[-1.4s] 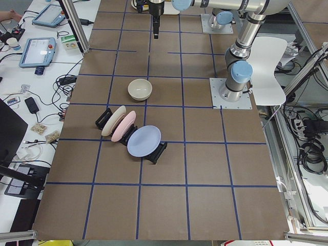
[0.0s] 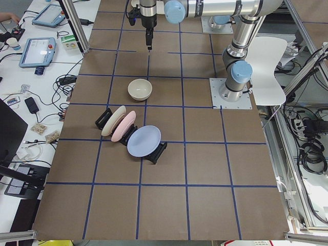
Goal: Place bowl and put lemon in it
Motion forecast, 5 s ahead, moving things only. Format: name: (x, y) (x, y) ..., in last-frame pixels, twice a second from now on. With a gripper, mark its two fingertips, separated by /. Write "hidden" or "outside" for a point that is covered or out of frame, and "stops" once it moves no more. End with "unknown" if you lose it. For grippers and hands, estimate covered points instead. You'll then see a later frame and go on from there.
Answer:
cream bowl: (140, 90) (140, 90) (140, 90) (140, 90) (141, 79) (143, 68) (145, 57) (147, 47) stops
right gripper: (150, 50)/(150, 47) (143, 76)/(144, 72) (138, 100)/(138, 95) (139, 104)/(139, 98) (140, 92)/(141, 87) (142, 79)/(142, 76) (143, 67)/(143, 65) (146, 57)/(146, 55) (147, 54)/(147, 52) (145, 54)/(146, 51) (149, 50)/(149, 47)

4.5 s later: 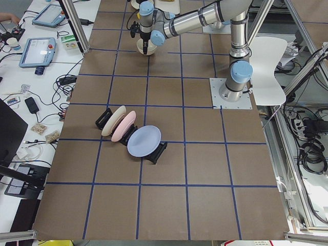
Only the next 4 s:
right gripper: (145, 54)/(146, 51) (149, 50)/(149, 47) (153, 45)/(153, 42) (156, 41)/(156, 38) stops

